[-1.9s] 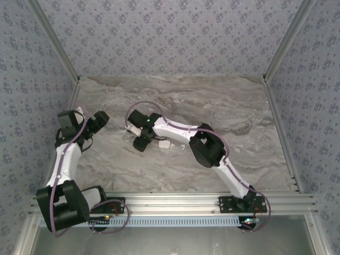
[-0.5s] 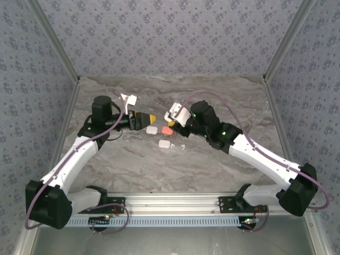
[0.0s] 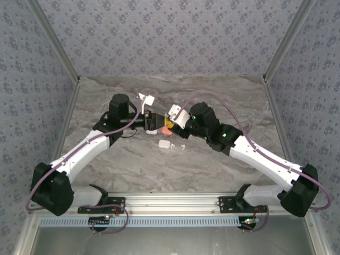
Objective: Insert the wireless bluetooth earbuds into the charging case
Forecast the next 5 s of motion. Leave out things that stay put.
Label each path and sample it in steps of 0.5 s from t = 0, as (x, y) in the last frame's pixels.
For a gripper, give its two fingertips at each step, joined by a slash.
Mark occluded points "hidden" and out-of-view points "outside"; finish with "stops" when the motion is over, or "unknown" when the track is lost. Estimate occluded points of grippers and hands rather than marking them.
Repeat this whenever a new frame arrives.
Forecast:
white charging case: (169, 118) (171, 118) (172, 117) (172, 115) (171, 112) (171, 112) (167, 115) (163, 117) stops
robot's left gripper: (165, 118)/(169, 120) (168, 118)/(170, 119) (169, 117)/(170, 118) (168, 114)/(169, 116) (168, 113)/(169, 115) (169, 114)/(170, 116) (166, 115)/(167, 117) (159, 119)/(161, 120) stops
robot's right gripper: (169, 124)/(174, 116) (170, 123)/(174, 115) (177, 121)/(189, 105) (176, 119)/(185, 107) (177, 113)/(185, 104) (178, 108)/(186, 100) (185, 109)/(195, 101) (184, 137)/(193, 134) (179, 141)/(187, 138) (180, 146)/(186, 143) (181, 147)/(186, 144)

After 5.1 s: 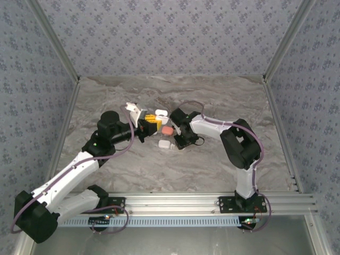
white charging case: (162, 117) (162, 117) (168, 118) (172, 120) (172, 121) stops
white earbud: (183, 147) hidden hidden (177, 117) (174, 119) (174, 122) (174, 123) stops
robot's left gripper: (159, 119)/(160, 121) (159, 119)/(161, 121) (165, 120)/(166, 122) (169, 122)/(170, 124) (169, 122)/(171, 124) (170, 123)/(171, 125) stops
robot's right gripper: (181, 147)/(187, 144) (183, 141)/(186, 140) (188, 114)/(191, 111) (180, 115)/(182, 111) (177, 118)/(179, 114) (175, 121)/(177, 116) (176, 121)/(178, 116) (177, 121)/(180, 117) (180, 121)/(182, 117) (178, 124)/(180, 119) (176, 124)/(180, 117)

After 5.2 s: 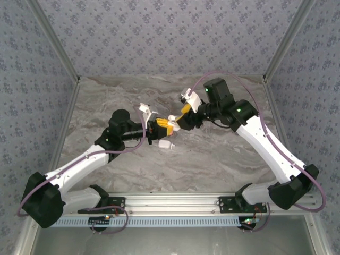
white charging case: (174, 123) (169, 120) (164, 117) (160, 116) (160, 116) (161, 116) (161, 116) (161, 116) (163, 117) (166, 118) (168, 119)
white earbud: (176, 124) (171, 121) (167, 117) (164, 115) (164, 115) (164, 116) (165, 116) (165, 116) (166, 117) hidden hidden
white earbud: (173, 146) (173, 146) (173, 146) (173, 146) (172, 147) (172, 147) hidden hidden (181, 127) (173, 120) (167, 115)
robot's left gripper: (171, 125)/(172, 127) (166, 120)/(167, 122) (157, 118)/(159, 120) (157, 118)/(159, 121) (158, 119)/(159, 121) (158, 119)/(160, 121) (158, 119)/(160, 121) (158, 119)/(160, 121) (160, 120)/(162, 122) (165, 121)/(167, 123) (166, 121)/(167, 123)
robot's right gripper: (177, 121)/(182, 112) (189, 112)/(201, 107) (175, 138)/(184, 135) (172, 144)/(178, 141) (169, 144)/(174, 142) (169, 145)/(173, 143) (171, 146)/(175, 144) (171, 146)/(174, 144) (181, 126)/(183, 125) (181, 112)/(183, 110) (168, 113)/(170, 110)

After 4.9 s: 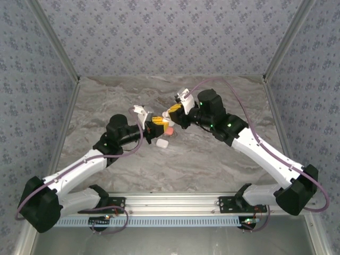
white charging case: (168, 119) (168, 120) (168, 120) (168, 119) (168, 119) (168, 119) (163, 122) (153, 128) (149, 139) (147, 141) (147, 142)
robot's left gripper: (166, 121)/(167, 123) (166, 121)/(167, 123) (166, 122)/(168, 123) (166, 121)/(168, 123) (166, 121)/(167, 123) (166, 121)/(167, 123) (165, 121)/(166, 123) (144, 132)/(146, 132) (146, 141)/(148, 141) (140, 140)/(148, 139) (107, 123)/(125, 120)
robot's right gripper: (169, 112)/(171, 110) (168, 115)/(171, 113) (167, 118)/(170, 115) (173, 113)/(182, 105) (165, 121)/(174, 115) (163, 123)/(171, 115) (169, 119)/(180, 111) (204, 119)/(219, 124) (206, 120)/(221, 126) (212, 119)/(228, 125) (233, 112)/(252, 117)

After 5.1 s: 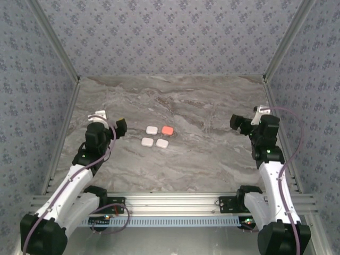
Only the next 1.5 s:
robot's left gripper: (102, 122)/(121, 119) (88, 133)/(108, 128) (98, 128)/(116, 126) (98, 123)/(116, 122)
robot's right gripper: (235, 116)/(255, 120) (236, 136)/(254, 141) (223, 124)/(241, 124) (224, 123)/(242, 122)

